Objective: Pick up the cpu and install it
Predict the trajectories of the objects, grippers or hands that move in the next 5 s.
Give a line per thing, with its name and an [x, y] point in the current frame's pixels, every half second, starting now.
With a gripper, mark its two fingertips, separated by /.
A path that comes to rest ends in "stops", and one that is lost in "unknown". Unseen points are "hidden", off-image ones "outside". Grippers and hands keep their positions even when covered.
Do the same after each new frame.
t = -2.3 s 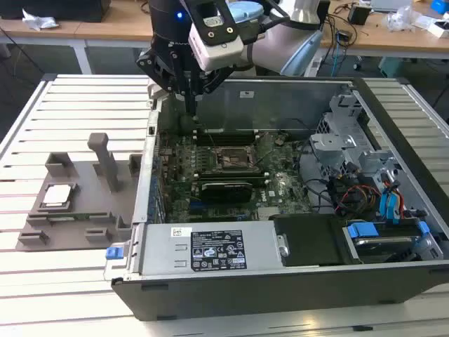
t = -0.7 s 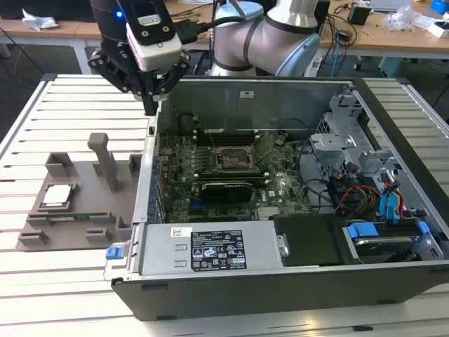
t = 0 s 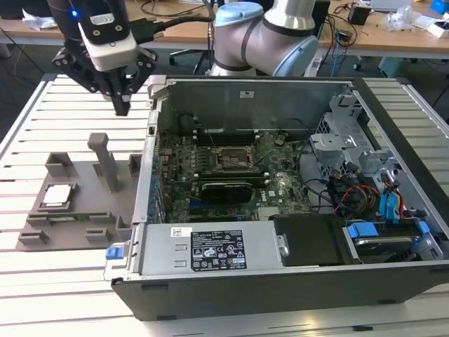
gripper: [128, 115]/[127, 115] [114, 115]/[114, 115] [105, 115]/[105, 115] [94, 115]/[93, 115] [83, 115]/[83, 115] [74, 116]/[74, 116] [62, 116]/[62, 116] [51, 116]/[50, 116] [39, 116]/[38, 116] [35, 116]/[35, 116] [35, 116]/[35, 116]

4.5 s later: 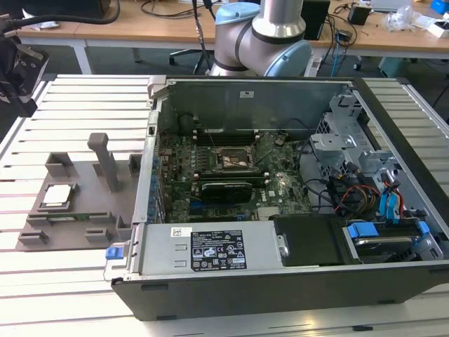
gripper: [35, 116]/[35, 116] [35, 116]/[35, 116] [35, 116]/[34, 116] [45, 116]/[24, 116] [52, 115]/[14, 114] [51, 116]/[13, 115] [48, 117]/[10, 117] [45, 117]/[6, 117] [45, 118]/[6, 118] [46, 120]/[8, 120] [47, 123]/[9, 123]

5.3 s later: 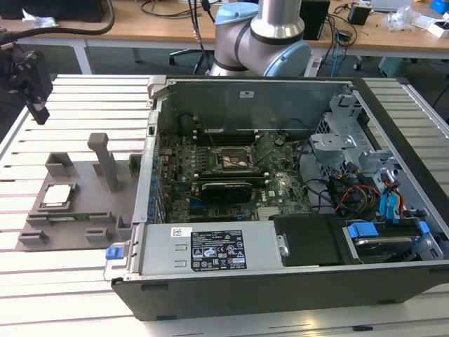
gripper: [48, 124]/[10, 124] [50, 127]/[12, 127] [51, 130]/[14, 130] [52, 132]/[15, 132] [53, 134]/[17, 134] [54, 136]/[18, 136] [55, 138]/[19, 138] [56, 140]/[21, 140] [57, 141]/[21, 141] [58, 143]/[23, 143] [59, 144]/[24, 144]

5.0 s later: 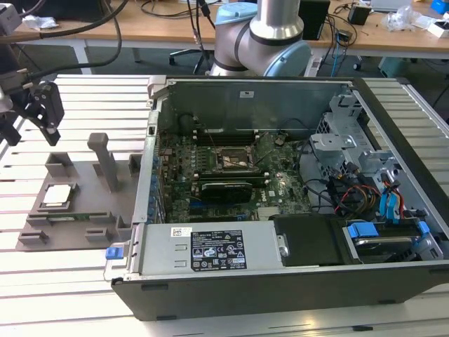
gripper: [59, 144]/[24, 144] [59, 146]/[25, 146] [60, 147]/[25, 147] [61, 149]/[27, 149] [62, 151]/[28, 151] [63, 153]/[29, 153] [64, 154]/[30, 154] [65, 156]/[31, 156] [66, 157]/[32, 157] [67, 159]/[33, 159] [68, 160]/[35, 160]

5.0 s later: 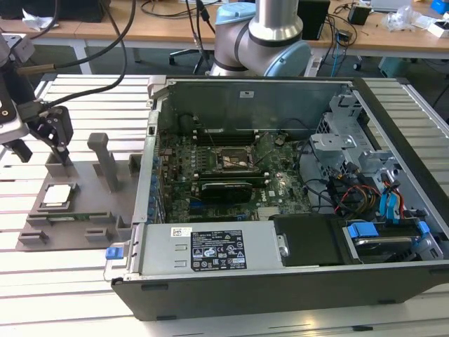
gripper: [68, 160]/[35, 160] [68, 162]/[35, 162] [69, 163]/[36, 163] [70, 164]/[37, 164] [70, 165]/[38, 165] [71, 166]/[39, 166] [71, 167]/[39, 167] [72, 168]/[40, 169] [73, 169]/[41, 170] [73, 171]/[42, 171] [74, 173]/[43, 173]

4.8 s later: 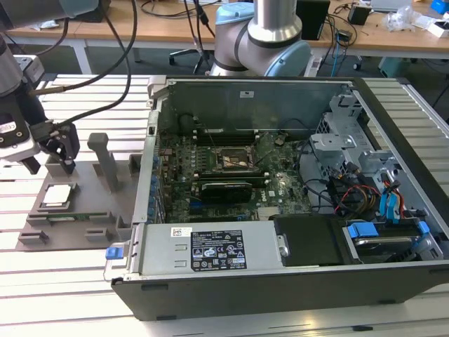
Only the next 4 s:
gripper: [74, 172]/[42, 172] [75, 175]/[44, 175] [77, 178]/[46, 179] [76, 181]/[46, 182] [71, 185]/[40, 187] [73, 188]/[43, 190] [75, 191]/[45, 194] [76, 194]/[47, 197] [77, 196]/[48, 198]

